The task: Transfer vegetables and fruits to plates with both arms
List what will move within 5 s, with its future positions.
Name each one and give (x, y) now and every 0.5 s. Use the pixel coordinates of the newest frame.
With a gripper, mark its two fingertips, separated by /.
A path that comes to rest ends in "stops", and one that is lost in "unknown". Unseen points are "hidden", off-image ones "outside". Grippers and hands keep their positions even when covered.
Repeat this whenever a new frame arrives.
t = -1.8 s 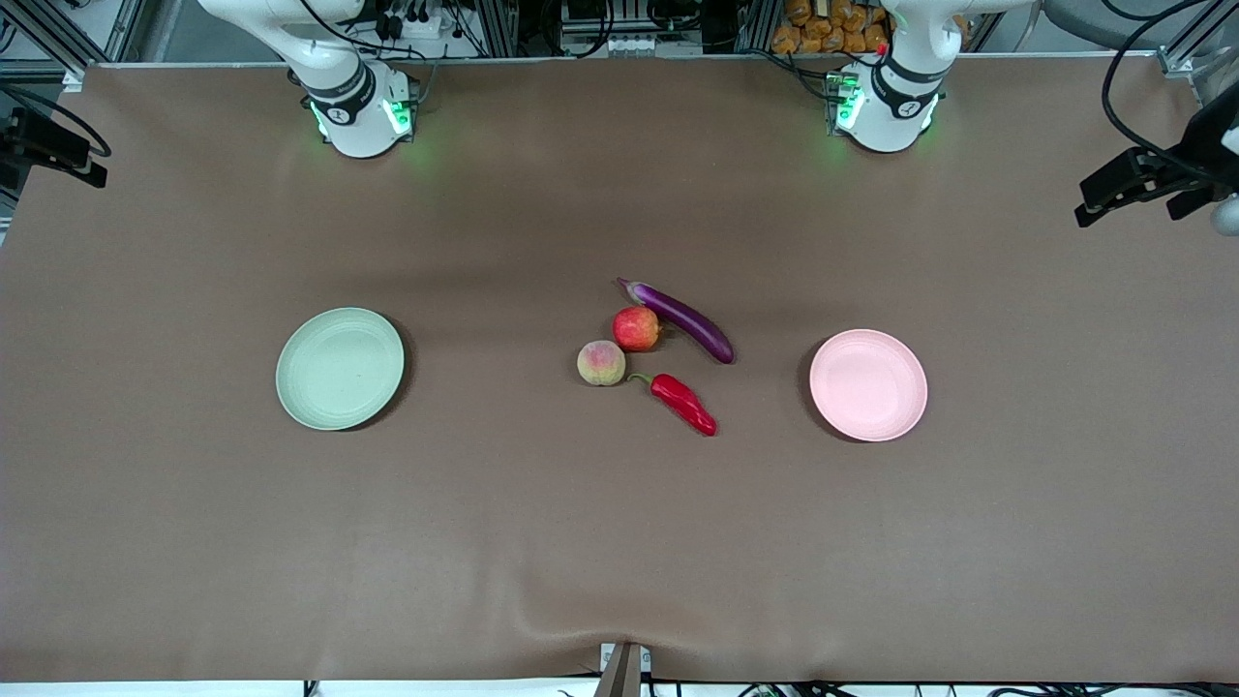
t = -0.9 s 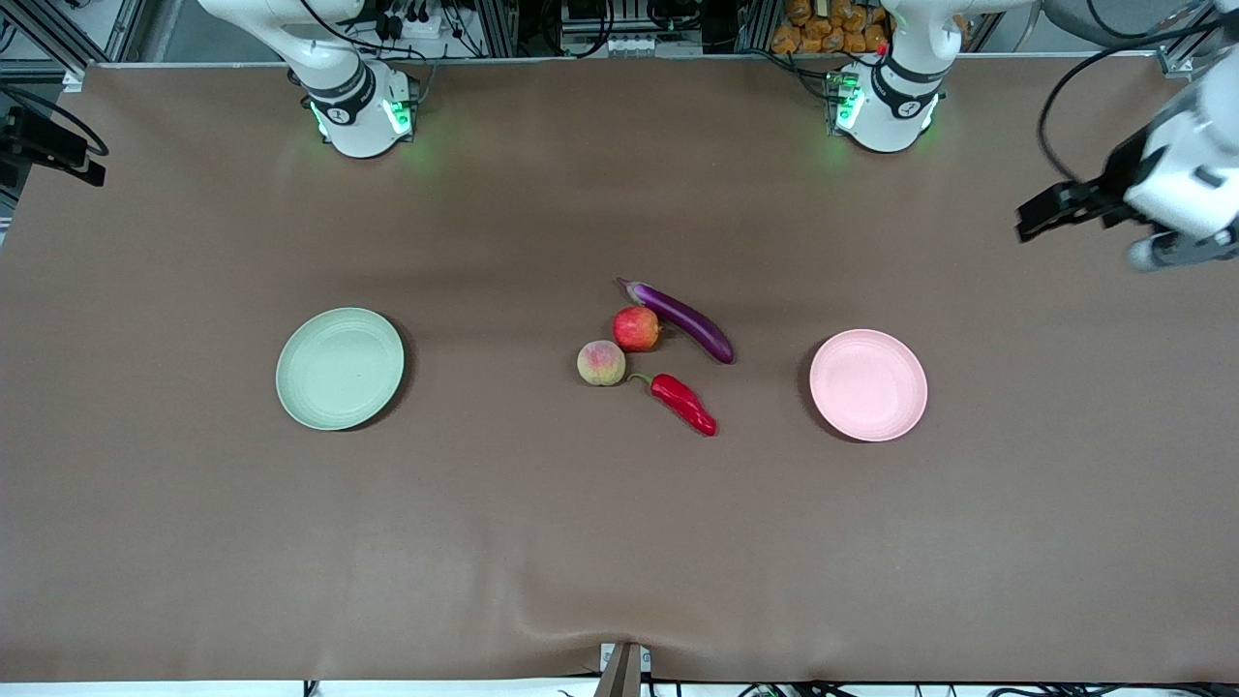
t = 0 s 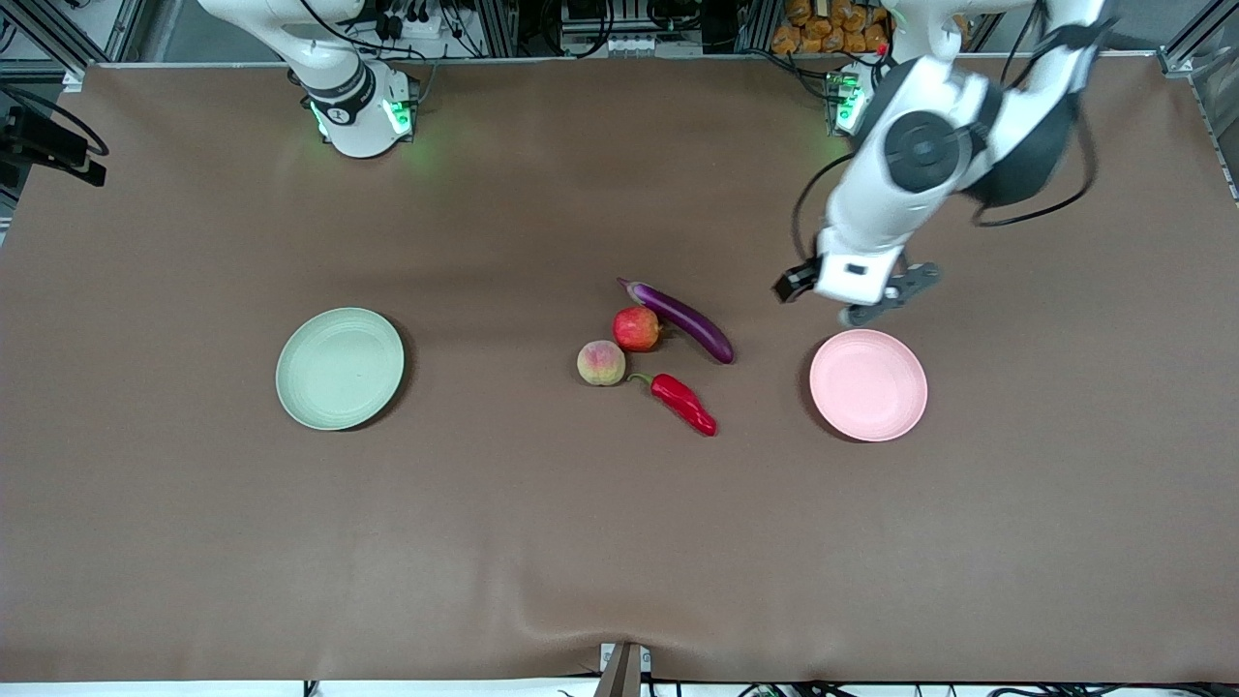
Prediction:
purple eggplant: (681, 319) (681, 319) (681, 319) (681, 319) (681, 320) (684, 323) (711, 322) (774, 329) (831, 339) (862, 340) (886, 342)
robot's left gripper: (792, 297)/(843, 267) (715, 316)/(753, 279) (683, 328)/(713, 289) (675, 337)/(698, 298) (679, 336)/(695, 303) (685, 334)/(692, 316) (711, 328)/(722, 311) (768, 339)/(787, 327) (853, 353)/(873, 344) (879, 353)/(900, 346) (880, 354)/(901, 348)
robot's right gripper: (22, 180)/(103, 178) (22, 179)/(103, 178) (22, 179)/(103, 178) (22, 179)/(103, 178) (22, 179)/(103, 178) (22, 179)/(103, 178) (22, 180)/(102, 179) (55, 220)/(132, 219) (150, 255)/(223, 254) (359, 328)/(416, 350) (521, 343)/(563, 377)

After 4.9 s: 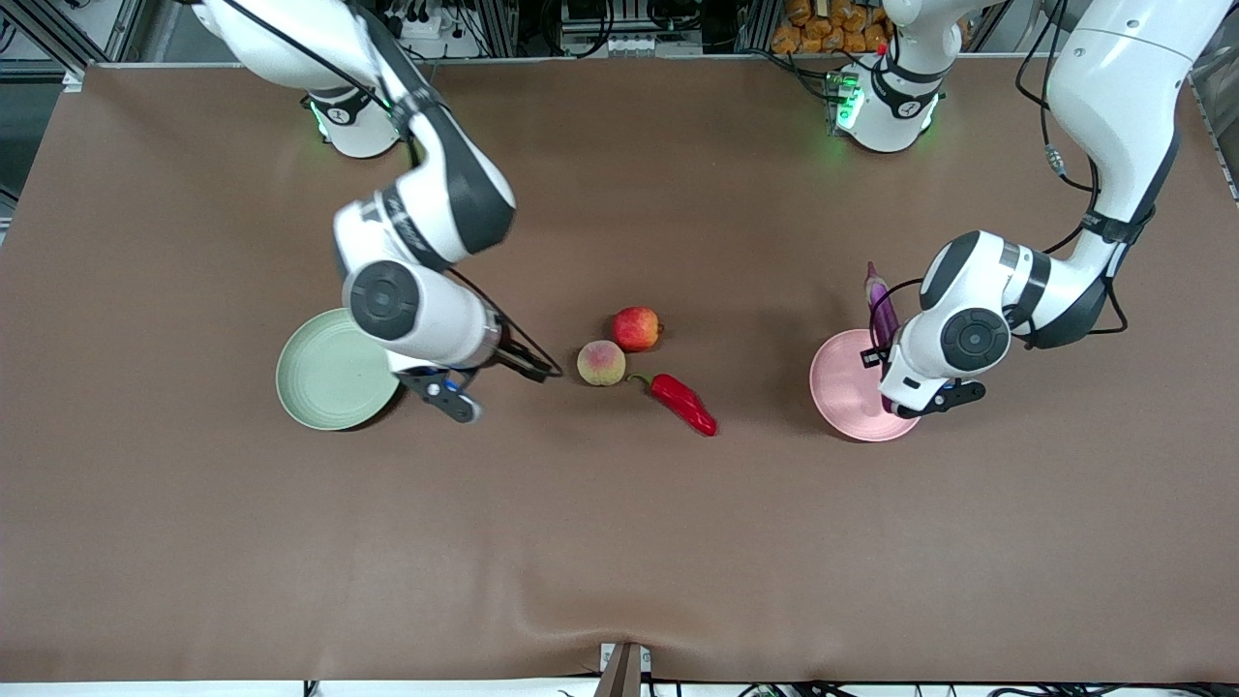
pink-yellow peach: (602, 362) (602, 362) (600, 365) (595, 369) (492, 372) (343, 364) (305, 355) (307, 351) (310, 348) (314, 345) hidden
red chili pepper: (679, 403) (679, 403) (679, 403) (679, 403) (679, 403) (679, 403) (679, 403) (708, 409) (738, 416) (768, 422) (827, 410)
robot's left gripper: (882, 354)/(903, 347) (890, 359)/(911, 353) (890, 364)/(910, 357) (884, 368)/(919, 357) (871, 387)/(922, 367) (745, 408)/(780, 369) (687, 421)/(715, 379) (673, 421)/(696, 383) (685, 417)/(695, 404) (769, 436)/(783, 425) (831, 429)/(849, 422)
robot's right gripper: (493, 336)/(540, 367) (564, 351)/(603, 384) (583, 341)/(620, 373) (588, 348)/(619, 374) (470, 352)/(510, 378) (324, 349)/(369, 361) (282, 344)/(322, 343) (286, 338)/(323, 338) (284, 336)/(329, 336) (297, 337)/(344, 341) (402, 323)/(451, 342)

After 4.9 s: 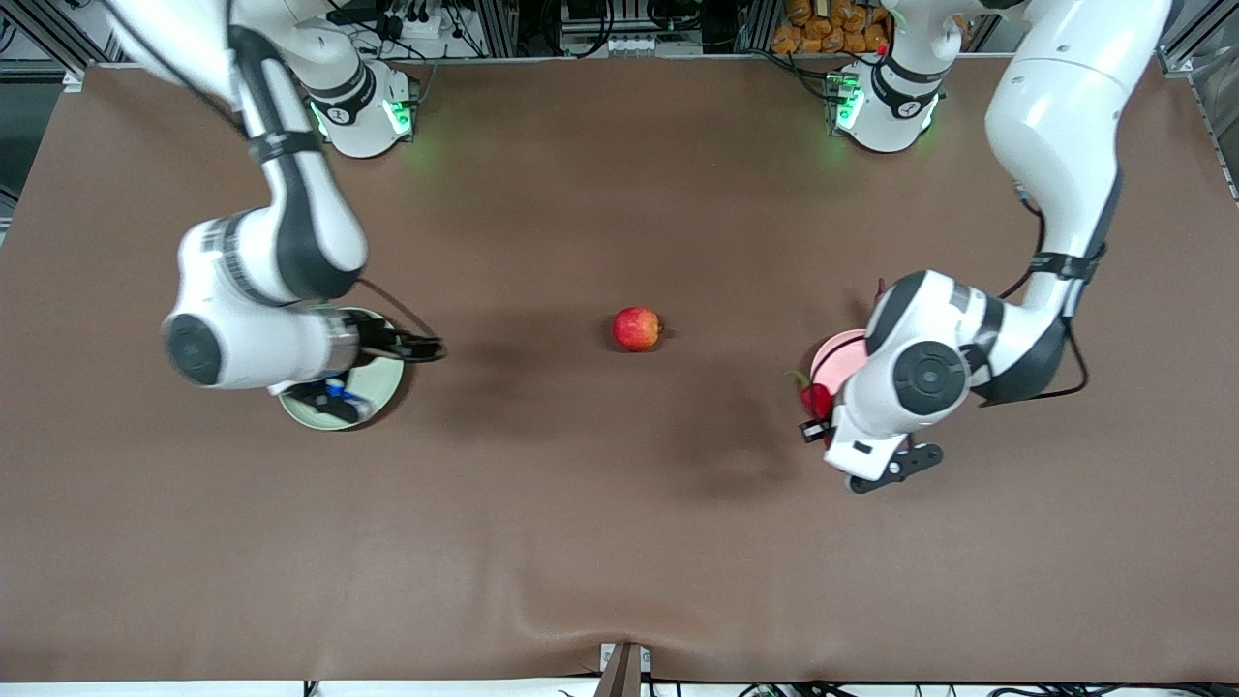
red chili pepper: (823, 414) (853, 386) (876, 360) (868, 370) stops
red pomegranate: (637, 329) (637, 329) (637, 329) (637, 329) (637, 329) (606, 333) (534, 341) (462, 348) (375, 359) (357, 366) (360, 368)
robot's left gripper: (822, 430)/(840, 423) (852, 401)/(870, 395) (871, 371)/(889, 367) (852, 377)/(885, 370) (885, 398)/(943, 382) (964, 369)/(1034, 346) (1011, 339)/(1085, 311) (1098, 274)/(1180, 256) (1081, 223)/(1159, 213) (1051, 218)/(1131, 210) (1072, 218)/(1153, 211)
robot's right gripper: (385, 326)/(434, 343) (503, 314)/(551, 341) (592, 309)/(632, 340) (611, 304)/(643, 342) (620, 304)/(649, 343) (615, 321)/(645, 352) (599, 327)/(628, 358) (468, 340)/(510, 362) (344, 363)/(389, 371) (329, 374)/(372, 381) (330, 373)/(380, 380)

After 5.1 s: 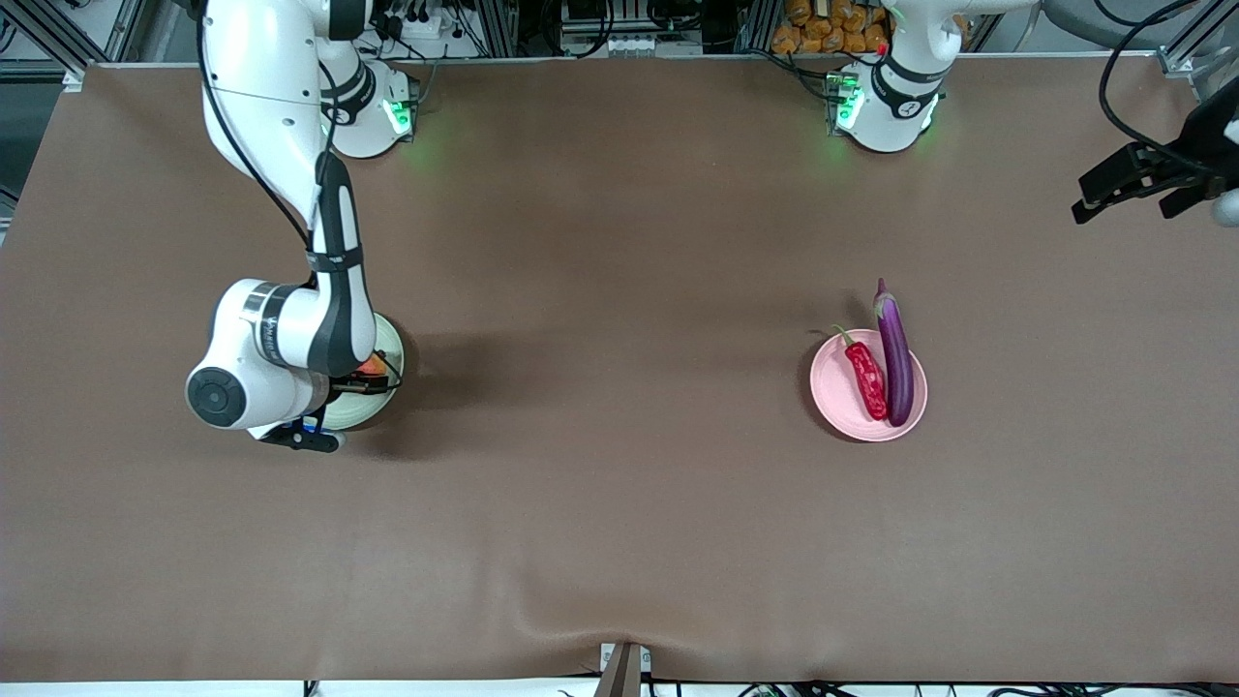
robot's left gripper: (1078, 218)/(1159, 211) (1095, 216)/(1177, 209) (1116, 215)/(1198, 205) (1116, 215)/(1198, 206) (1111, 215)/(1194, 206) (1111, 215)/(1193, 206) (1103, 207)/(1185, 200) (1085, 189)/(1169, 185) stops
robot's right gripper: (329, 372)/(379, 379) (278, 375)/(331, 384) (209, 378)/(263, 388) (134, 377)/(190, 378) (63, 333)/(131, 337) (26, 255)/(98, 270) (51, 216)/(134, 227) (62, 215)/(144, 224) (65, 205)/(146, 212) (58, 212)/(140, 219) (57, 216)/(141, 218)

